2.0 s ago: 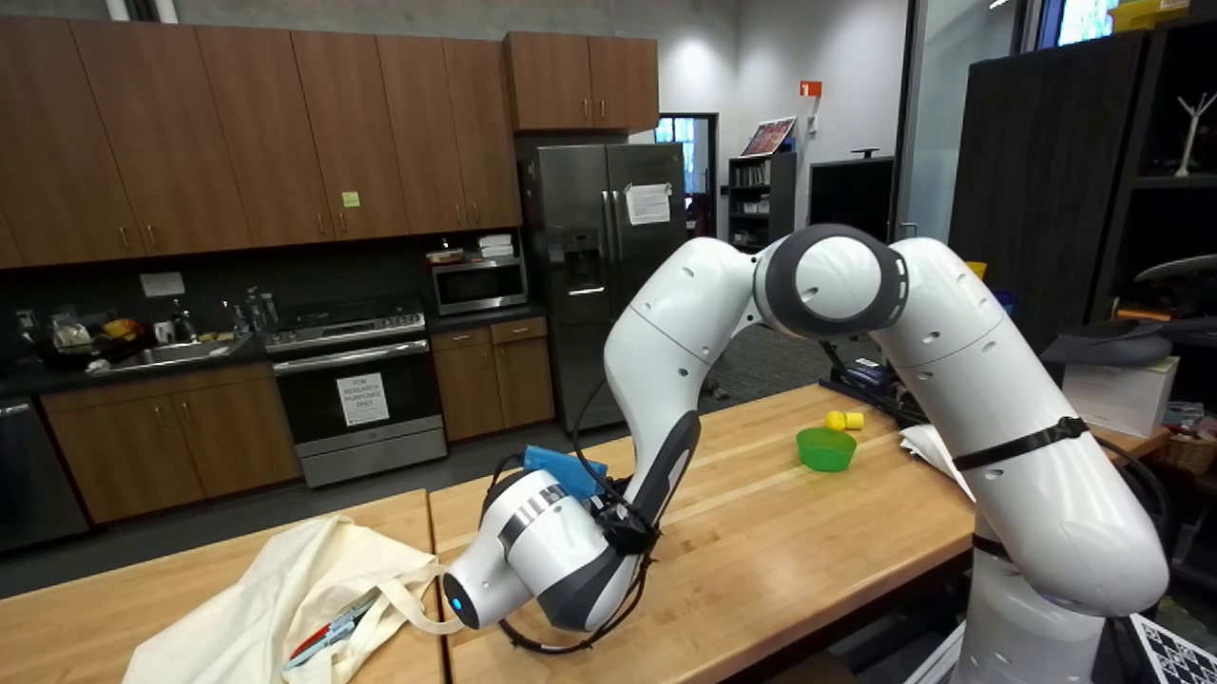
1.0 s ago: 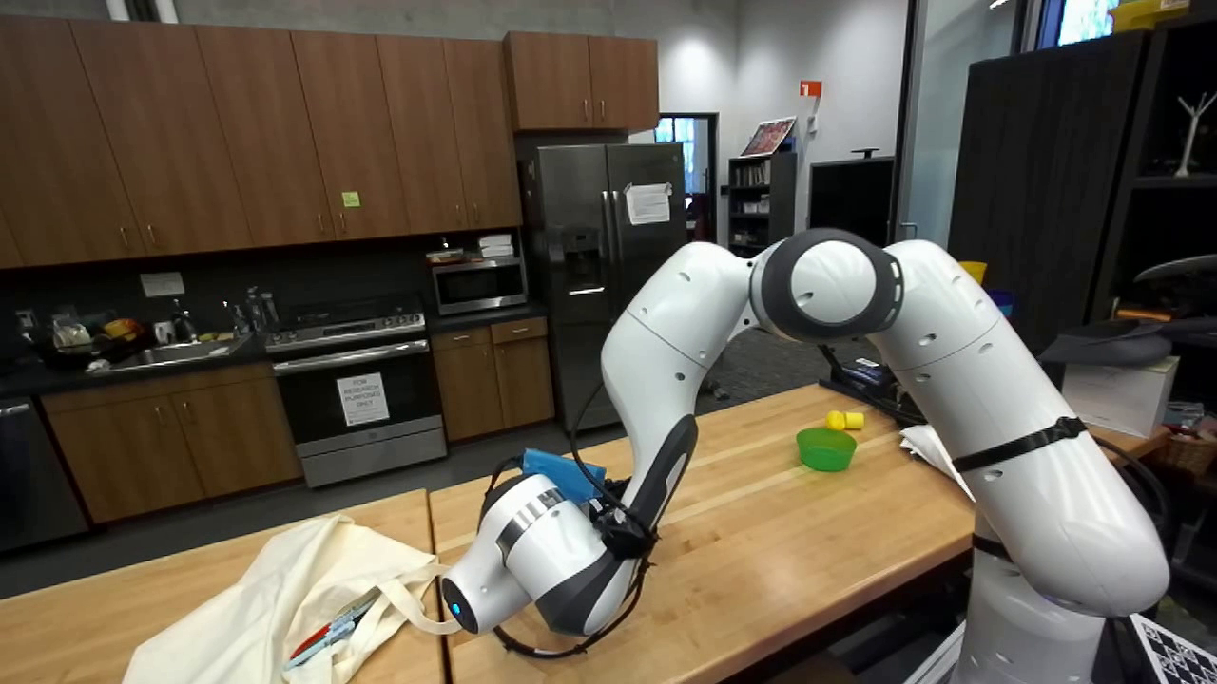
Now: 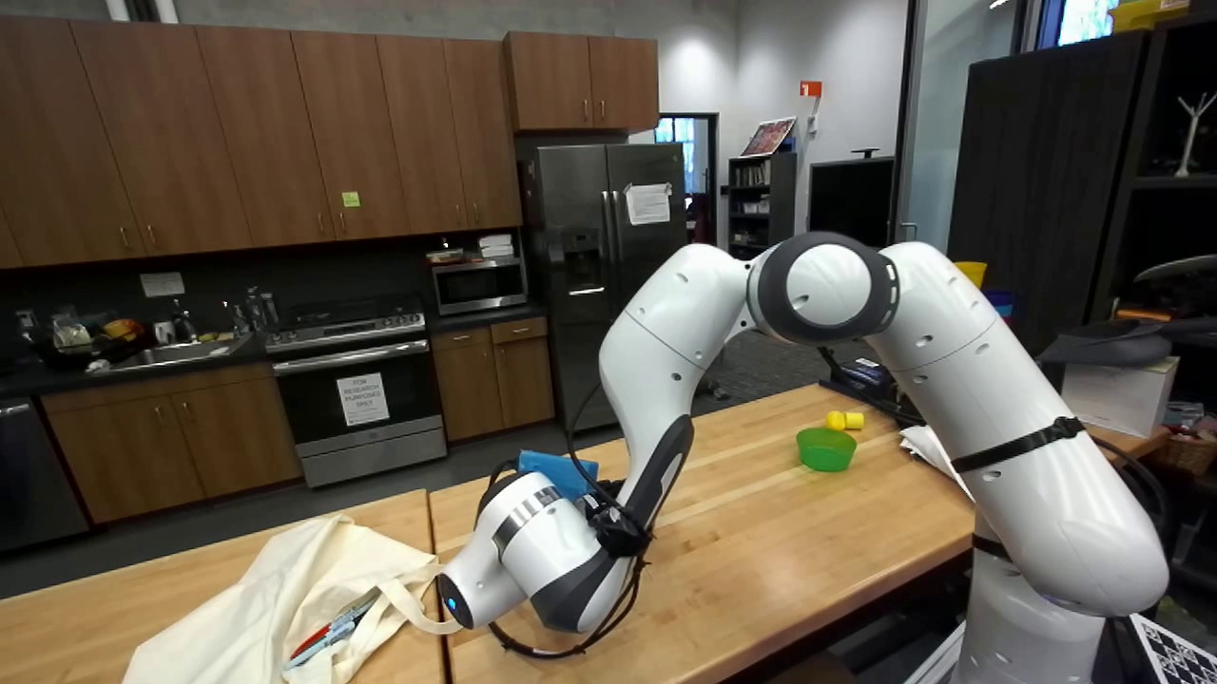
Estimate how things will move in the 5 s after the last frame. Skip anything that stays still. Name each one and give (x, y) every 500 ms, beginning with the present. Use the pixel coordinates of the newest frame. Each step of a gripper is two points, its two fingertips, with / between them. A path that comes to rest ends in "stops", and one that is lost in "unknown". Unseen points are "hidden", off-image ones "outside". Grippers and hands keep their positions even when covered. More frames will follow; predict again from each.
gripper: (637, 480)/(641, 480) (637, 483)/(640, 483) (638, 481)/(641, 481) (637, 477)/(640, 477) (620, 469)/(623, 470) (605, 469)/(609, 469) (607, 471)/(610, 472) (609, 472)/(613, 473) (639, 485)/(643, 487) (655, 497)/(657, 500) (654, 501)/(657, 504)

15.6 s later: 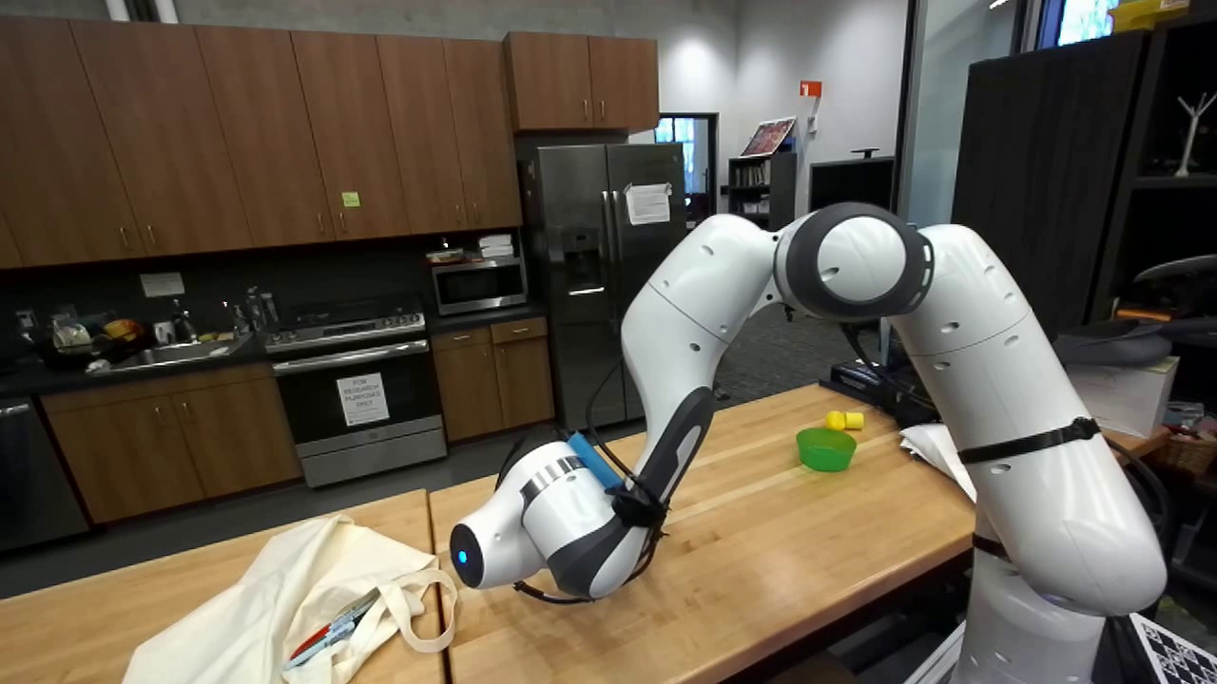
gripper: (639, 503)/(641, 506) (640, 504)/(643, 507) (641, 501)/(644, 504) (643, 496)/(646, 499) (645, 491)/(647, 494) (646, 486)/(649, 490) (650, 483)/(652, 487) (652, 482)/(654, 486) (657, 482)/(658, 487) stops

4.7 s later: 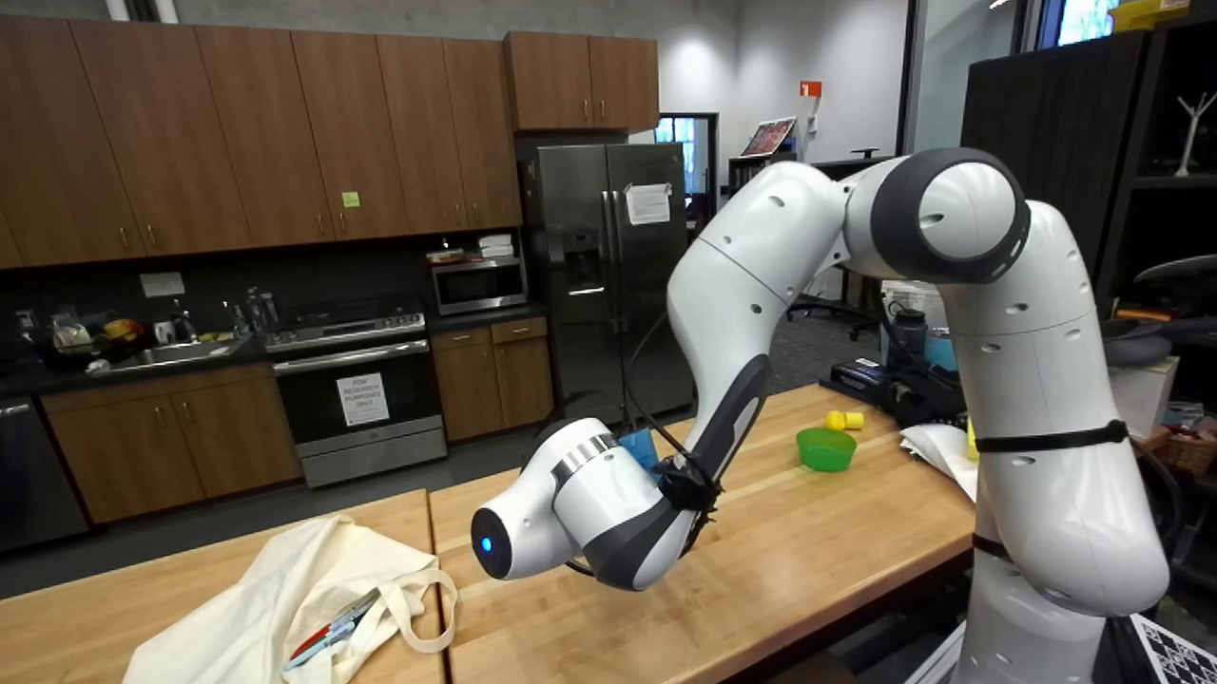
blue bowl: hidden hidden hidden hidden hidden hidden hidden (680, 461) (692, 456) (703, 450) (709, 447)
gripper: (663, 488)/(664, 493) (666, 482)/(667, 486) (669, 479)/(670, 483) (672, 477)/(673, 481) (681, 473)/(681, 477) (691, 468)/(692, 472) (702, 463)/(703, 467) (713, 464)/(713, 468) (723, 461)/(723, 465) (732, 457)/(732, 461) (745, 456)/(745, 460)

